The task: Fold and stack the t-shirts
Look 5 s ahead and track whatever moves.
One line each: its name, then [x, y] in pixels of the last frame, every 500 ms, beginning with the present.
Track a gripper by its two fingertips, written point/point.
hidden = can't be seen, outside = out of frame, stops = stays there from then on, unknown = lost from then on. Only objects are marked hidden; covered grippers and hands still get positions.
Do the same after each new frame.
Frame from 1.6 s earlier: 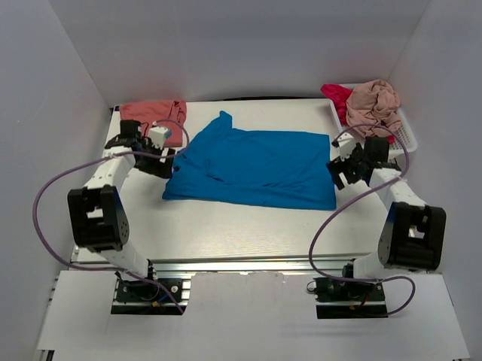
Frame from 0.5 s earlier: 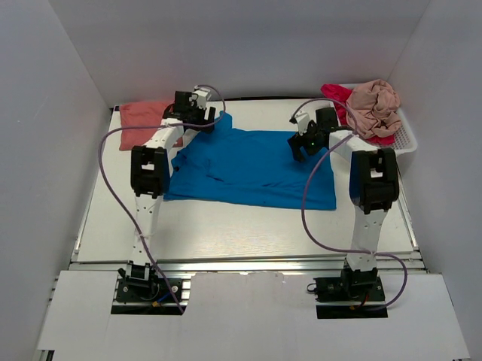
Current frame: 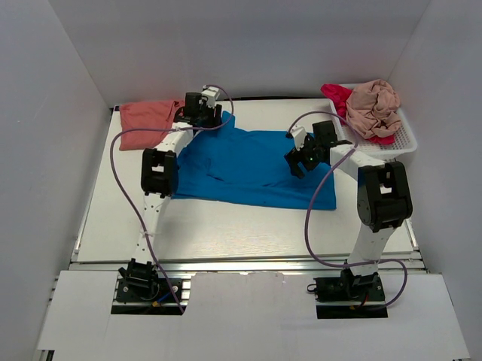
robot's left gripper: [209, 119]/[221, 123] [208, 121]/[208, 121] [218, 128]/[220, 129] [228, 168]/[244, 181] [187, 98]/[210, 106] [205, 121]/[222, 126] [216, 148]/[230, 152] [220, 131]/[233, 136] [223, 142]/[228, 144] [225, 142]/[228, 144] [222, 130]/[222, 130]

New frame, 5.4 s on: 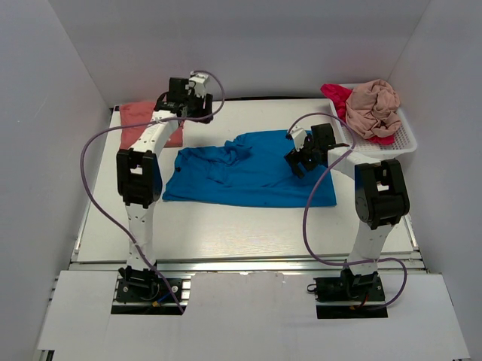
robot's left gripper: [199, 114]/[214, 118] [212, 142]/[226, 144] [231, 137]/[241, 138] [225, 143]/[237, 146] [219, 145]/[231, 147] [226, 145]/[226, 145] [215, 113]/[219, 115] [212, 149]/[227, 150] [217, 145]/[230, 146] [224, 150]/[230, 151] [222, 138]/[222, 138]

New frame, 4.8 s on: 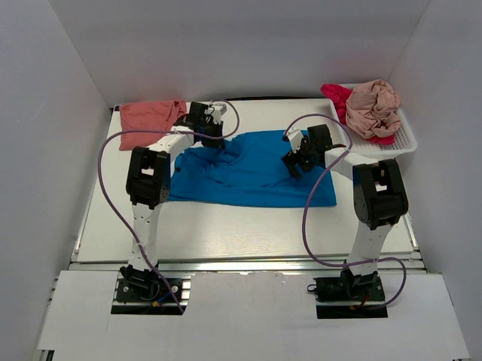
robot's left gripper: [225, 146]/[225, 146] [207, 109]/[207, 109] [204, 126]/[204, 126] [204, 153]/[207, 154] [194, 158]/[213, 169] [190, 154]/[209, 165] [182, 154]/[202, 163] [180, 152]/[201, 161] [181, 152]/[202, 160] [182, 154]/[202, 163] [186, 167]/[204, 175]
robot's right gripper: [291, 173]/[305, 159] [290, 173]/[304, 159] [290, 174]/[304, 159] [290, 173]/[304, 159] [295, 165]/[310, 151] [310, 119]/[327, 107] [304, 133]/[320, 123] [313, 132]/[313, 132] [318, 112]/[318, 112] [315, 132]/[315, 132] [314, 135]/[314, 135]

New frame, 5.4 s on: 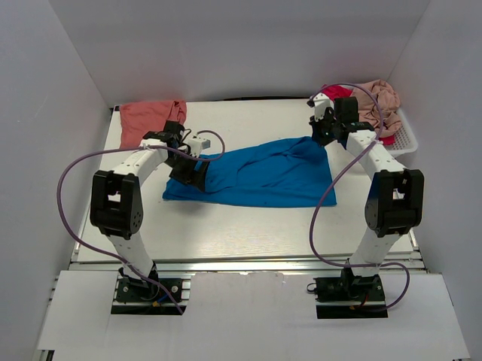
blue t-shirt: [257, 176] [257, 176] [257, 176] [257, 176] [257, 176] [257, 176] [256, 176] [254, 174] [252, 169] [256, 155] [253, 156]
robot's left gripper: [188, 185]/[205, 192] [189, 186]/[204, 193] [192, 183]/[203, 189] [194, 185]/[201, 189] [194, 185]/[200, 189] [195, 187]/[201, 191] [198, 188]/[198, 188] [189, 138]/[189, 138] [177, 120]/[177, 120] [175, 95]/[175, 95] [175, 101]/[175, 101]
robot's right gripper: [313, 137]/[313, 137] [312, 137]/[312, 137] [311, 138]/[311, 138] [311, 137]/[311, 137] [311, 137]/[311, 137] [311, 136]/[311, 136] [310, 136]/[310, 136] [315, 135]/[315, 135] [317, 130]/[317, 130] [332, 106]/[332, 106] [326, 118]/[326, 118]

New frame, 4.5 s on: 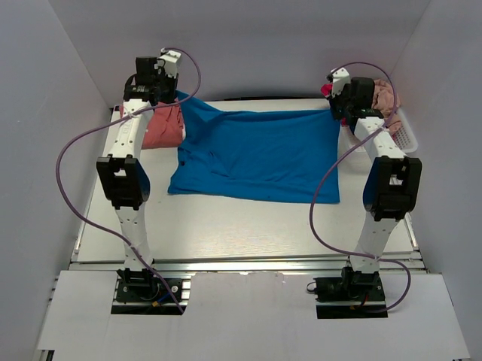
blue t-shirt: [257, 154] [252, 156] [253, 170] stops
robot's left gripper: [175, 95]/[175, 95] [176, 104]/[176, 104] [174, 147]/[175, 147] [166, 158]/[187, 166] [171, 154]/[191, 160] [170, 159]/[191, 164] [173, 163]/[193, 167] [174, 165]/[194, 169] [175, 165]/[195, 168] [175, 167]/[195, 170] [179, 169]/[197, 173]
robot's right gripper: [332, 106]/[332, 106] [326, 121]/[326, 121] [327, 144]/[327, 144] [315, 162]/[333, 150] [313, 148]/[328, 140] [316, 146]/[331, 139] [318, 160]/[333, 153] [327, 175]/[342, 167] [326, 185]/[337, 179] [327, 179]/[327, 179] [325, 134]/[325, 134]

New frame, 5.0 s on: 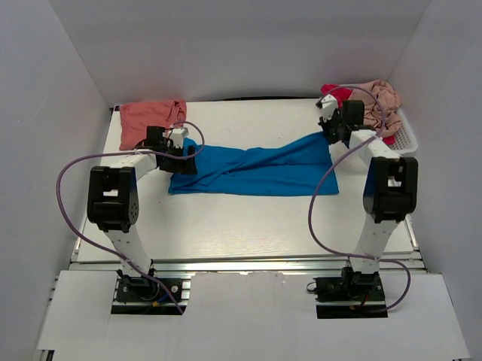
blue t-shirt: [256, 168] [262, 163] [265, 158] [258, 164] [257, 166] stops
robot's left gripper: [179, 169]/[197, 173] [179, 170]/[198, 174] [180, 171]/[198, 174] [179, 171]/[198, 174] [180, 171]/[198, 174] [178, 170]/[197, 173] [181, 159]/[200, 162] [188, 156]/[205, 159] [196, 159]/[196, 160] [193, 157]/[193, 157] [184, 149]/[184, 149]
robot's right gripper: [325, 134]/[325, 134] [323, 125]/[323, 125] [325, 98]/[325, 98] [322, 153]/[322, 153] [341, 152]/[341, 152] [341, 156]/[341, 156] [330, 174]/[346, 166] [323, 142]/[344, 132] [312, 160]/[330, 152] [308, 165]/[325, 156] [307, 166]/[325, 156]

